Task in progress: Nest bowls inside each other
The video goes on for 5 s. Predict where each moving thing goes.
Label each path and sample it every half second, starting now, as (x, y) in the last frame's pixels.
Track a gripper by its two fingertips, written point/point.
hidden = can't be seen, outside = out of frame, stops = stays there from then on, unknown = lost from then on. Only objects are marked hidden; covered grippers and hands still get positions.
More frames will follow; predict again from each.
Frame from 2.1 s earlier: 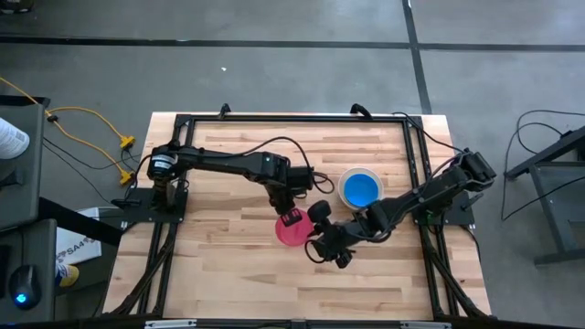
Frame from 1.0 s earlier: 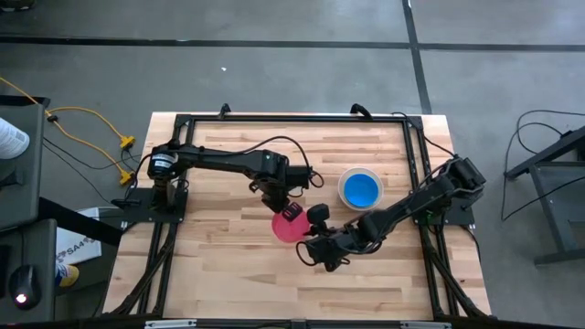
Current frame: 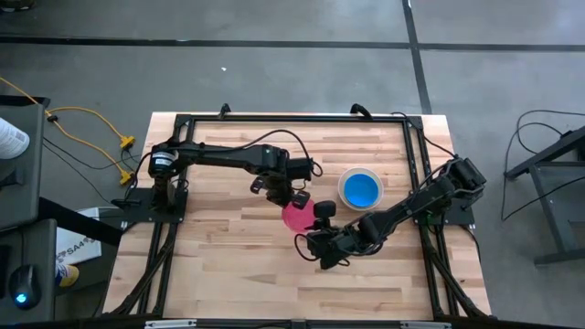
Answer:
translucent pink bowl: (300, 215) (304, 216) (310, 216) (312, 221) (314, 227) (321, 233) (333, 216) (341, 204) (350, 192) (361, 191) (361, 190)
robot's left gripper: (284, 206)/(284, 206) (286, 206)/(286, 206) (295, 208)/(295, 208) (303, 209)/(305, 210) (308, 209)/(309, 210) (304, 206)/(306, 208) (291, 202)/(292, 205) (281, 192)/(281, 195) (268, 200)/(268, 203) (268, 203)/(268, 206) (268, 206)/(268, 208)
robot's right gripper: (307, 235)/(306, 229) (308, 234)/(307, 228) (309, 234)/(309, 234) (311, 236)/(311, 236) (313, 245)/(313, 245) (322, 256)/(322, 256) (328, 233)/(328, 233) (328, 204)/(328, 204) (336, 196)/(336, 196) (349, 196)/(349, 196) (348, 192)/(348, 192)

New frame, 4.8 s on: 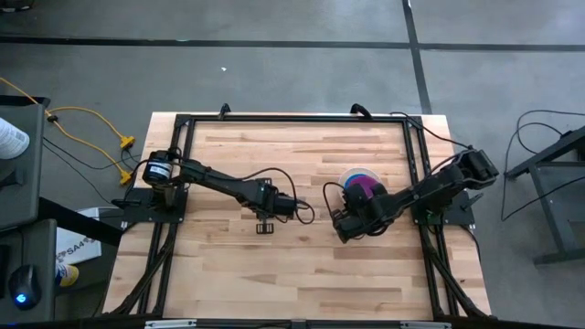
robot's left gripper: (268, 205)/(268, 208) (268, 206)/(268, 208) (268, 206)/(268, 208) (267, 207)/(267, 210) (267, 207)/(267, 210) (267, 208)/(267, 211) (272, 199)/(272, 202) (276, 199)/(276, 203) (282, 203)/(282, 206) (293, 202)/(293, 206) (290, 200)/(290, 204)
robot's right gripper: (349, 196)/(349, 196) (342, 189)/(342, 189) (346, 192)/(346, 192) (345, 191)/(345, 191) (343, 194)/(348, 192) (340, 192)/(346, 189) (347, 174)/(352, 169) (350, 167)/(355, 161) (370, 159)/(374, 152) (391, 156)/(393, 149) (391, 176)/(390, 169)

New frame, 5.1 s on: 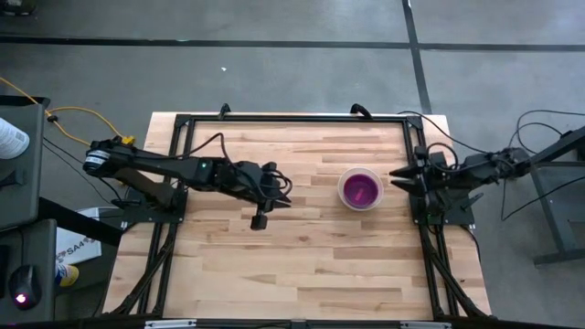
robot's left gripper: (292, 202)/(291, 205) (297, 201)/(297, 204) (298, 205)/(298, 209) (297, 217)/(297, 221) (298, 216)/(297, 220) (298, 216)/(297, 220) (298, 216)/(297, 220) (297, 219)/(297, 223) (297, 221)/(296, 224) (289, 231)/(288, 234) (264, 233)/(263, 236)
robot's right gripper: (390, 181)/(389, 174) (392, 198)/(389, 190) (391, 209)/(387, 202) (385, 216)/(381, 209) (381, 222)/(377, 215) (381, 224)/(377, 217) (382, 231)/(377, 225) stops

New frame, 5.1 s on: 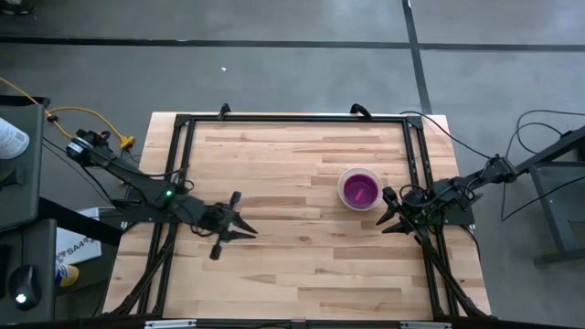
robot's left gripper: (259, 233)/(258, 237) (242, 227)/(241, 230) (231, 219)/(230, 223) (224, 214)/(222, 218) (221, 214)/(220, 218) (217, 224)/(215, 227) (219, 227)/(218, 230) (218, 225)/(216, 228) (220, 227)/(219, 230) (217, 234)/(215, 237) (215, 237)/(213, 240)

